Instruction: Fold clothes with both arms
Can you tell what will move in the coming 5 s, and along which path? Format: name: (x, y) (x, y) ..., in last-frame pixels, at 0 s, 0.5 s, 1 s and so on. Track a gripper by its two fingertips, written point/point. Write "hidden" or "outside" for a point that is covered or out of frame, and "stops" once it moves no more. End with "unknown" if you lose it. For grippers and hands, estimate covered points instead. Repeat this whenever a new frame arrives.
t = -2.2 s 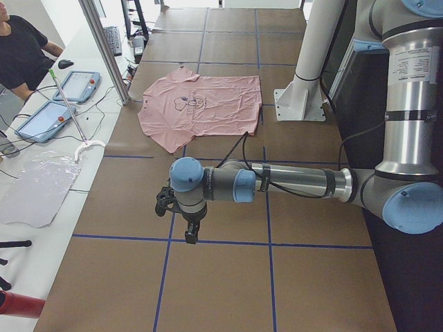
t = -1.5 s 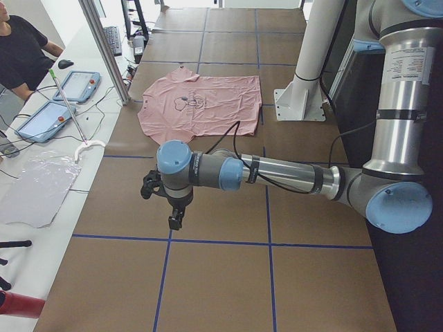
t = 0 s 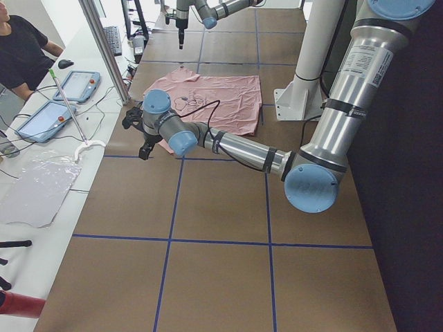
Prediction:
robot's left gripper: (146, 157)/(157, 141) (150, 149)/(158, 133) (148, 149)/(156, 133) (148, 149)/(156, 133) (148, 148)/(156, 133) (148, 148)/(156, 132) (148, 147)/(156, 131) (148, 146)/(156, 131) (148, 147)/(156, 132) (148, 146)/(155, 130) (151, 143)/(157, 127)
robot's right gripper: (182, 50)/(181, 44) (181, 64)/(181, 57) (182, 69)/(182, 61) (181, 71)/(182, 63) (182, 71)/(182, 65) (181, 69)/(181, 67) (179, 68)/(179, 68) (176, 70)/(176, 70) (175, 79)/(175, 79) (174, 84)/(174, 84) (173, 86)/(174, 83)

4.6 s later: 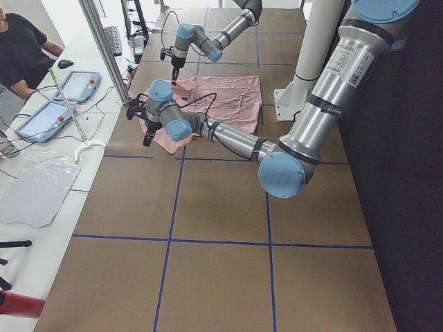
robot's left gripper: (148, 145)/(155, 129) (154, 141)/(160, 125) (169, 140)/(171, 126) (175, 149)/(175, 136) (174, 154)/(174, 141) (172, 158)/(173, 145) (171, 157)/(172, 147) (171, 153)/(171, 148) (170, 143)/(170, 143) (172, 120)/(172, 120) (171, 112)/(171, 111)
robot's right gripper: (174, 85)/(174, 84) (173, 86)/(174, 82) (183, 78)/(184, 71) (187, 73)/(188, 66) (185, 71)/(187, 63) stops

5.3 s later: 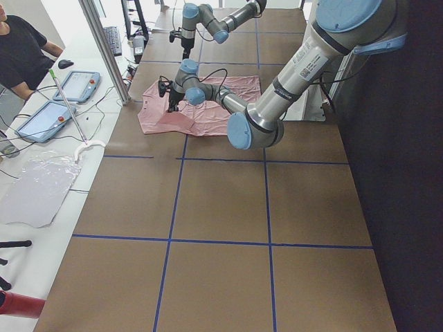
robot's left gripper: (170, 112)/(170, 112) (175, 110)/(174, 100) (190, 114)/(191, 99) (207, 117)/(207, 102) (211, 115)/(212, 99) stops
robot's right gripper: (185, 69)/(188, 61) (186, 68)/(189, 61) (195, 62)/(198, 54) (217, 60)/(219, 52) (234, 72)/(236, 65) (245, 80)/(247, 72) (249, 80)/(251, 72) (250, 81)/(252, 73) (250, 82)/(252, 74) (250, 81)/(251, 78) (251, 79)/(251, 79)

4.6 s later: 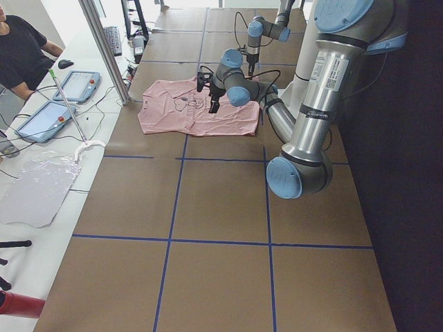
robot's left gripper: (210, 113)/(210, 97) (210, 113)/(210, 98) (220, 119)/(218, 104) (243, 130)/(238, 117) (254, 135)/(248, 123) (257, 136)/(253, 125) (256, 136)/(253, 125) (255, 136)/(253, 127) (254, 132)/(253, 129) (253, 128)/(253, 128) (255, 119)/(255, 119)
robot's right gripper: (251, 81)/(251, 78) (251, 79)/(251, 79) (250, 77)/(250, 76) (249, 74)/(249, 74) (248, 74)/(248, 74) (247, 73)/(247, 73) (247, 73)/(247, 73) (247, 73)/(247, 73) (247, 73)/(247, 73) (247, 73)/(247, 73) (247, 69)/(247, 69)

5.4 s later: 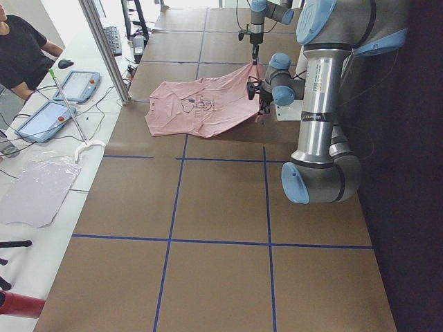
pink T-shirt: (205, 104) (213, 102) (217, 102) (211, 104) (205, 105) (201, 105) (198, 105) (195, 105) stops
robot's left gripper: (260, 114)/(260, 114) (269, 109)/(269, 108) (267, 106)/(267, 106) (242, 108)/(242, 107) (220, 114)/(220, 114) (200, 120)/(200, 120) (189, 129)/(189, 129) (182, 127)/(182, 127) (176, 127)/(176, 127) stops
robot's right gripper: (255, 65)/(255, 65) (271, 61)/(271, 61) (260, 58)/(260, 58) (242, 58)/(242, 58) (222, 59)/(222, 59) (204, 62)/(204, 62) (189, 68)/(189, 68) (179, 69)/(179, 69) stops

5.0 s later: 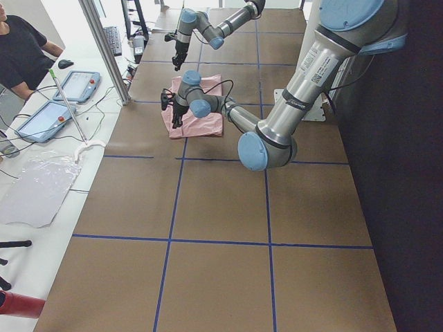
pink T-shirt: (194, 107) (194, 107) (194, 107) (194, 107) (194, 107) (194, 107) (194, 107) (207, 100) (220, 92) (232, 86) (239, 84)
robot's left gripper: (175, 128)/(174, 124) (175, 128)/(174, 115) (176, 125)/(175, 111) (176, 123)/(176, 109) (177, 123)/(176, 109) (177, 123)/(176, 109) (177, 123)/(177, 109) (178, 121)/(177, 107) (180, 120)/(180, 105) (186, 119)/(186, 105) (192, 116)/(192, 102)
robot's right gripper: (177, 71)/(179, 70) (178, 71)/(184, 67) (201, 69)/(206, 64) (216, 78)/(219, 71) (218, 80)/(221, 73) (218, 80)/(221, 75) (220, 79)/(220, 78) (222, 75)/(222, 75) (244, 66)/(244, 66) (269, 66)/(269, 65) (278, 67)/(278, 63)

